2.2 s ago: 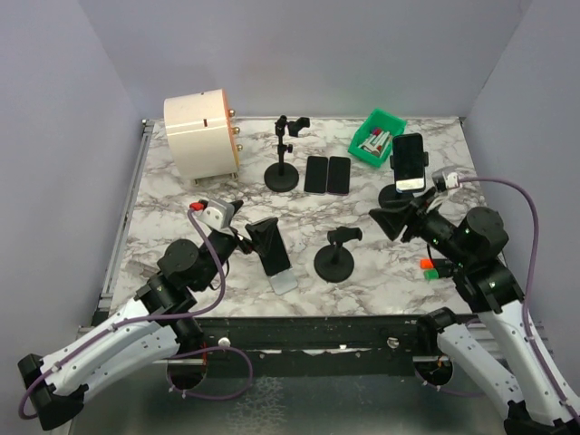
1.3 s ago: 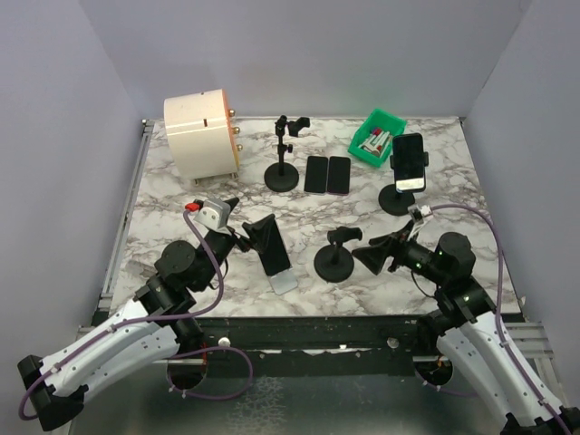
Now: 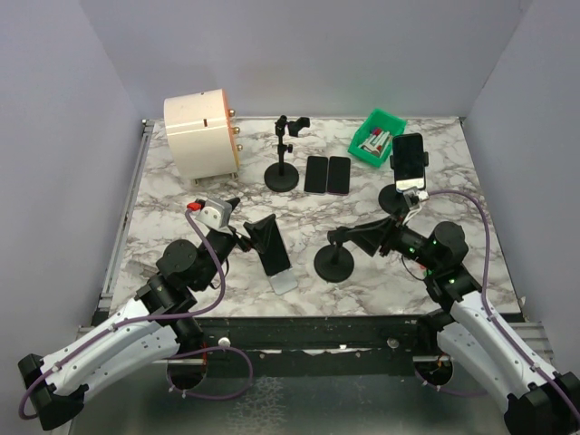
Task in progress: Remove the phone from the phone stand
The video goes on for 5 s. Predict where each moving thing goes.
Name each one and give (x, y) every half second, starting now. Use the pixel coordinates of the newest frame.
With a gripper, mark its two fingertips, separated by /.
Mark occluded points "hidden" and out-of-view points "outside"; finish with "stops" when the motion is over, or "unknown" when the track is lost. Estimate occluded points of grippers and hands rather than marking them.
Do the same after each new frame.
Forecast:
short black round-base clamp stand: (336, 255) (342, 257) (331, 208) (302, 190) (280, 188) (264, 185) (259, 186) stops
robot's left gripper: (241, 198)/(274, 214) (241, 198)/(274, 214) (237, 197)/(271, 213) (231, 197)/(265, 211) (229, 196)/(264, 210) (227, 196)/(261, 209) (224, 195)/(259, 208) (223, 195)/(258, 208) (223, 196)/(258, 208) (231, 197)/(264, 210) (238, 199)/(270, 213)
robot's right gripper: (348, 232)/(354, 227) (351, 227)/(354, 224) (343, 176)/(347, 174) (307, 159)/(310, 157) (281, 158)/(285, 156) (261, 158)/(264, 156) (256, 158)/(261, 156) (259, 155)/(267, 149) (322, 140)/(344, 133) (408, 162)/(440, 171) (431, 175)/(458, 191)

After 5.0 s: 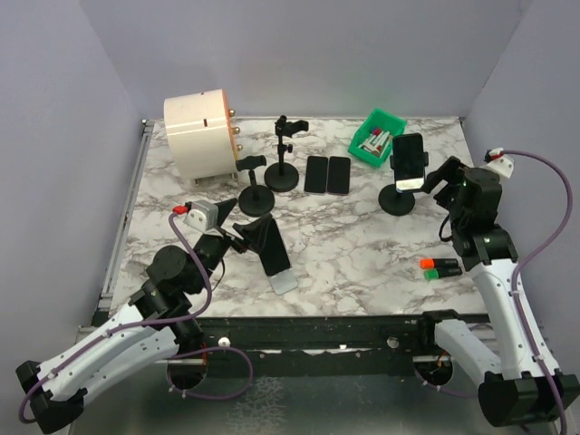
black round-base phone stand: (401, 185) (401, 185) (401, 185) (400, 185) (399, 188) (382, 210) (362, 236) (332, 247) (336, 247) stops
black smartphone with blue edge: (409, 162) (409, 162) (408, 162) (406, 162) (404, 164) (387, 187) (368, 213) (337, 227) stops
robot's right gripper: (431, 174)/(458, 190) (431, 165)/(445, 180) (421, 152)/(432, 163) (416, 153)/(423, 159) (413, 155)/(416, 158) (400, 166)/(404, 168) (376, 200)/(378, 202) (346, 214)/(348, 214) (347, 214)/(349, 215) (355, 216)/(360, 217) (366, 212)/(377, 213)

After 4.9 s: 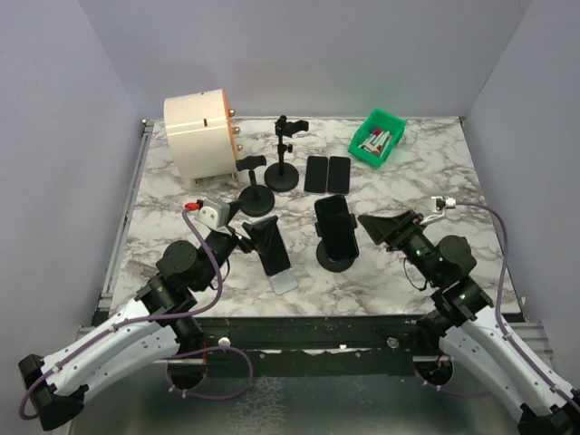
robot's left gripper: (244, 201)/(277, 216) (259, 200)/(290, 215) (296, 195)/(323, 207) (305, 189)/(322, 196) (317, 199)/(329, 205) (331, 202)/(336, 206) (335, 204)/(336, 205) (334, 205)/(335, 206) (330, 204)/(331, 205) (328, 203)/(329, 205) (325, 205)/(329, 209)
robot's right gripper: (361, 215)/(370, 217) (357, 223)/(368, 220) (352, 244)/(360, 241) (354, 246)/(357, 245) (353, 247)/(355, 246) (352, 248)/(354, 247) (353, 248)/(354, 247) (352, 245)/(353, 244) (351, 240)/(352, 239) (349, 239)/(351, 239) (351, 240)/(362, 237)

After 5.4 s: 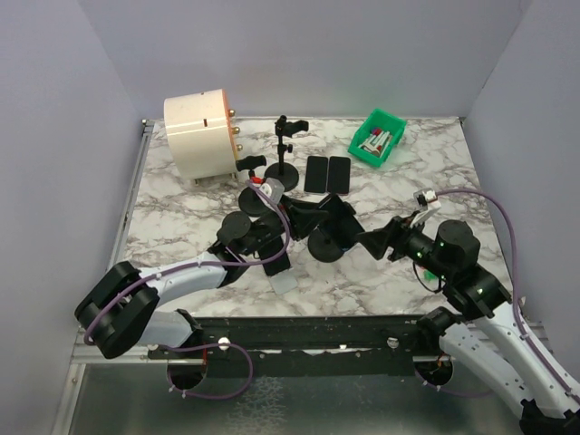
robot's left gripper: (321, 203)/(327, 210) (324, 205)/(326, 206) (326, 202)/(328, 204) (327, 188)/(331, 192) (316, 179)/(328, 189) (276, 172)/(298, 189) (253, 181)/(283, 197) (243, 182)/(276, 197) stops
robot's right gripper: (358, 235)/(372, 231) (357, 233)/(371, 231) (350, 227)/(363, 225) (346, 231)/(358, 228) (348, 232)/(361, 228) (360, 202)/(377, 196) (328, 194)/(359, 175) (322, 210)/(353, 188) (316, 211)/(346, 188) (311, 215)/(340, 193) (311, 215)/(339, 190)

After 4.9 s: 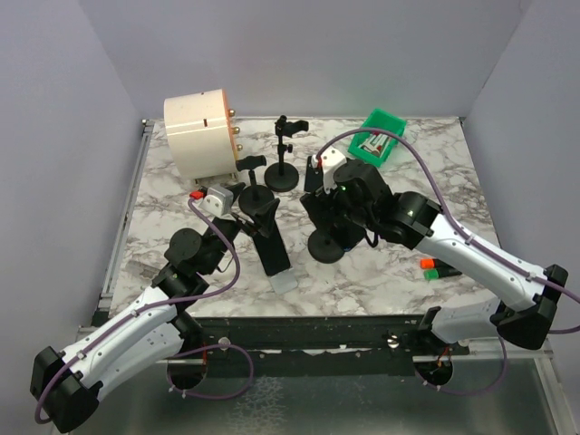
black round-base phone stand: (331, 237) (331, 237) (331, 237) (331, 237) (331, 237) (334, 240) (342, 246) stops
black smartphone with blue edge: (340, 221) (340, 221) (340, 221) (340, 221) (340, 221) (342, 225) (352, 232) stops
robot's left gripper: (245, 182)/(278, 197) (246, 184)/(278, 199) (246, 184)/(279, 199) (247, 185)/(279, 200) (247, 185)/(279, 200) (256, 189)/(287, 206) (295, 201)/(314, 223) (320, 217)/(331, 235) (333, 224)/(342, 243) (335, 225)/(344, 241) (337, 227)/(344, 239)
robot's right gripper: (311, 216)/(340, 193) (312, 219)/(340, 192) (311, 225)/(337, 197) (316, 226)/(342, 199) (316, 222)/(339, 199) (321, 220)/(348, 202) (337, 218)/(367, 208) stops

